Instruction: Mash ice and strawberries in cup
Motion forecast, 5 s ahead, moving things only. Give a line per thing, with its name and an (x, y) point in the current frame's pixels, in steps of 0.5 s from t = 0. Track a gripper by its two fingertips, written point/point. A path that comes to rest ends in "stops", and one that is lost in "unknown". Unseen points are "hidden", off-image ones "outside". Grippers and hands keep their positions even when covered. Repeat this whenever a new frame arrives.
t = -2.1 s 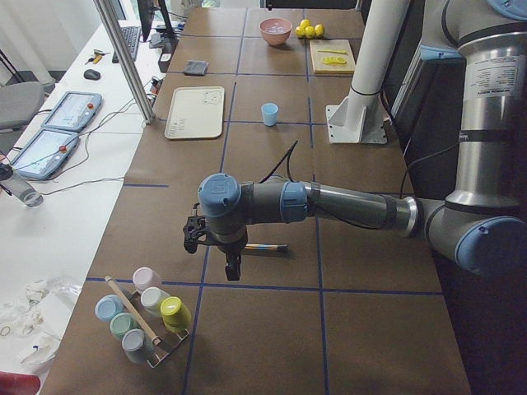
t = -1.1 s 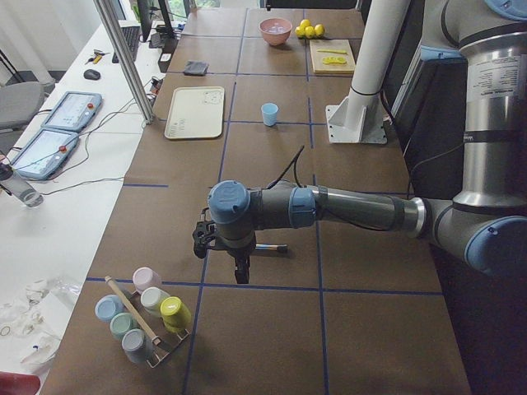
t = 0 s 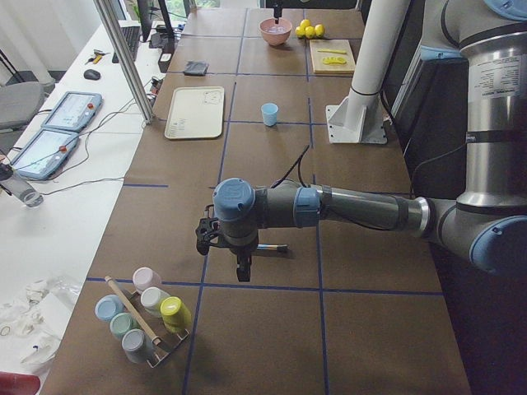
robot's right gripper: (278, 24)/(280, 18) (280, 28)/(283, 21) (281, 30)/(284, 24) (283, 32)/(285, 26) (282, 32)/(285, 27) (282, 32)/(284, 27) (283, 31)/(284, 30) (283, 31)/(284, 29) (283, 29)/(284, 27) (278, 27)/(279, 25) (267, 34)/(268, 33)

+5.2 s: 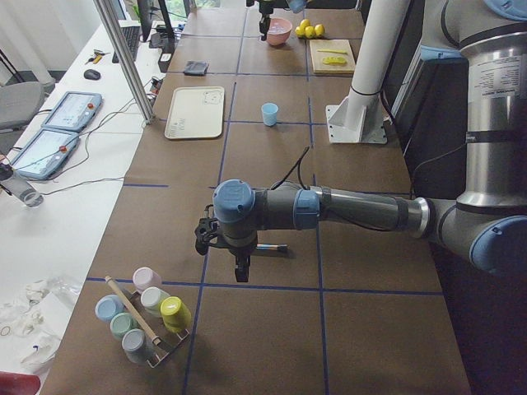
robot's right gripper: (263, 42)/(265, 41) (268, 67)/(269, 66) (277, 93)/(279, 91) (278, 103)/(280, 102) (275, 106)/(277, 104) (273, 106)/(278, 102) (261, 77)/(267, 74) (263, 53)/(267, 49) (267, 37)/(268, 31) (273, 27)/(270, 20) (279, 24)/(272, 18)

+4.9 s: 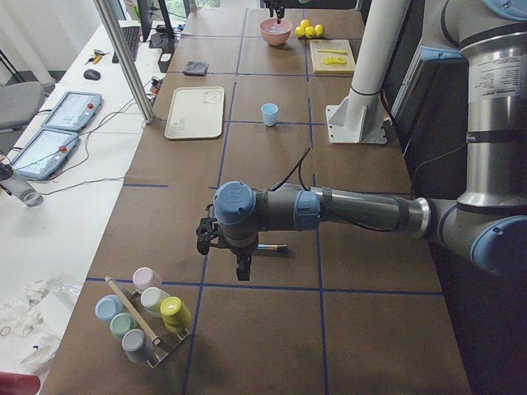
robot's right gripper: (279, 24)/(272, 18) (280, 24)/(272, 19) (279, 25)/(271, 20) (279, 26)/(270, 21) (279, 27)/(271, 22) (280, 28)/(272, 24) (278, 28)/(275, 27) (277, 27)/(274, 25) (276, 22)/(273, 20) (274, 22)/(272, 20) (269, 33)/(268, 31)

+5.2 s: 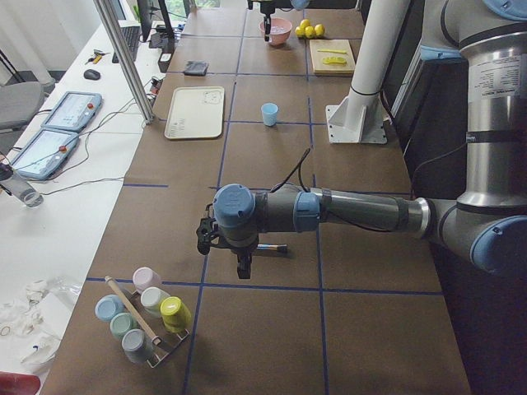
robot's right gripper: (267, 42)/(267, 40) (269, 68)/(269, 66) (267, 93)/(269, 90) (266, 104)/(267, 102) (267, 106)/(269, 103) (268, 108)/(270, 103) (270, 86)/(272, 80) (268, 53)/(267, 47) (272, 29)/(271, 23) (275, 25)/(275, 18) (277, 27)/(278, 20)

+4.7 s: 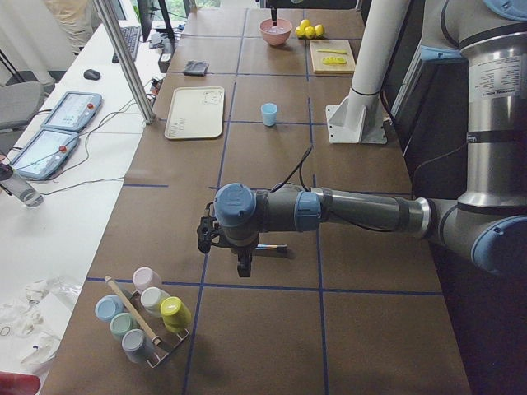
robot's left gripper: (247, 270)/(249, 240) (247, 270)/(249, 239) (247, 270)/(249, 240) (247, 270)/(249, 240) (247, 270)/(249, 240) (247, 270)/(249, 239) (247, 269)/(249, 238) (247, 268)/(248, 237) (246, 267)/(248, 237) (243, 266)/(247, 236) (242, 252)/(247, 225)
robot's right gripper: (276, 26)/(276, 19) (276, 28)/(278, 21) (273, 31)/(275, 25) (273, 32)/(274, 25) (273, 32)/(275, 26) (274, 33)/(276, 27) (274, 31)/(275, 29) (272, 20)/(273, 18) (266, 29)/(267, 27) (268, 64)/(269, 62) (272, 97)/(274, 96)

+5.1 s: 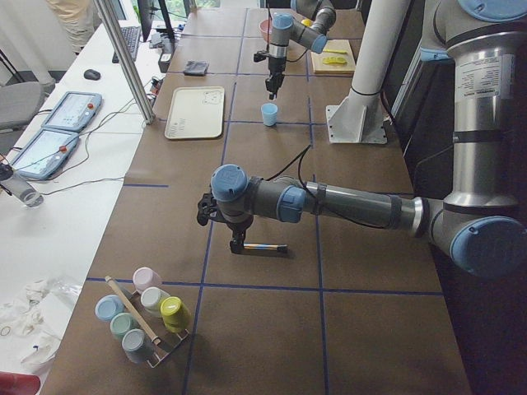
red strawberry: hidden (260, 211) (260, 211) (260, 211) (260, 211) (260, 211) (260, 211) (261, 204) (261, 194) hidden hidden
robot's left gripper: (241, 249)/(247, 222) (243, 238)/(248, 213) (246, 231)/(250, 207) (251, 224)/(252, 203) (255, 215)/(256, 196) (257, 216)/(257, 199) (257, 218)/(258, 205) (258, 213)/(258, 208) (254, 183)/(254, 177) (247, 132)/(247, 127) (254, 107)/(253, 102)
robot's right gripper: (272, 100)/(274, 98) (269, 106)/(271, 104) (269, 108)/(274, 104) (261, 88)/(270, 83) (261, 64)/(269, 60) (260, 62)/(268, 57) (260, 62)/(267, 57) (258, 62)/(265, 57) (254, 59)/(262, 54) stops

